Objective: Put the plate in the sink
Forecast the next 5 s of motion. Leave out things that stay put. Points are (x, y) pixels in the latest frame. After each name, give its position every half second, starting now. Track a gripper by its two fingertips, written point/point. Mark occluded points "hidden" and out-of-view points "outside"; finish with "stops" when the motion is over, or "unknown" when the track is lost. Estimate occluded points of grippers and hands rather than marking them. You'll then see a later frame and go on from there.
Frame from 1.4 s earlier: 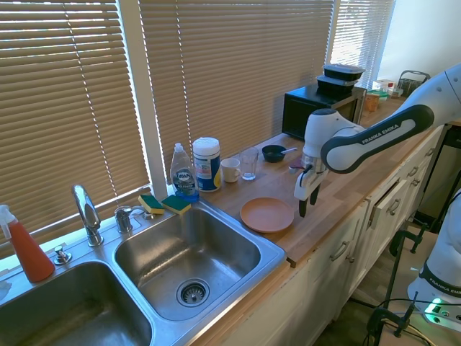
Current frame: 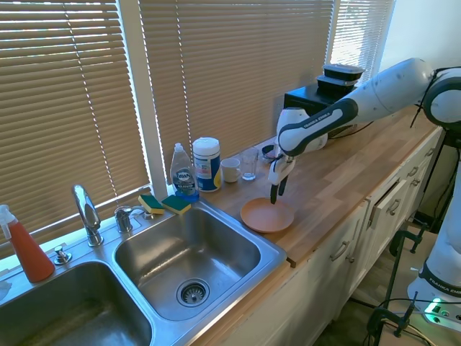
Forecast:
orange plate: (267, 215) (267, 215) (267, 216) (267, 217) (264, 218) (261, 217) (243, 211) (225, 212) (196, 252) (185, 280) (187, 291)
gripper: (280, 197)/(273, 205) (276, 204)/(271, 213) (275, 206)/(271, 215) (271, 208)/(269, 212) (267, 209)/(267, 210) (266, 207)/(266, 207) (256, 199)/(256, 199) (237, 199)/(237, 199) (206, 229)/(206, 229) (199, 261)/(199, 261) (200, 269)/(200, 269)

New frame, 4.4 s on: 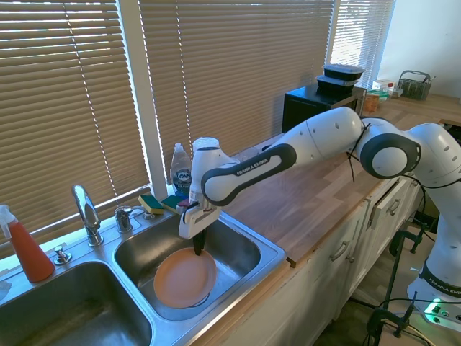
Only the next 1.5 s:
orange plate: (185, 278) (186, 290) (189, 291) (189, 295)
gripper: (199, 256)/(199, 256) (200, 268)/(200, 268) (201, 268)/(201, 268) (199, 259)/(193, 264)

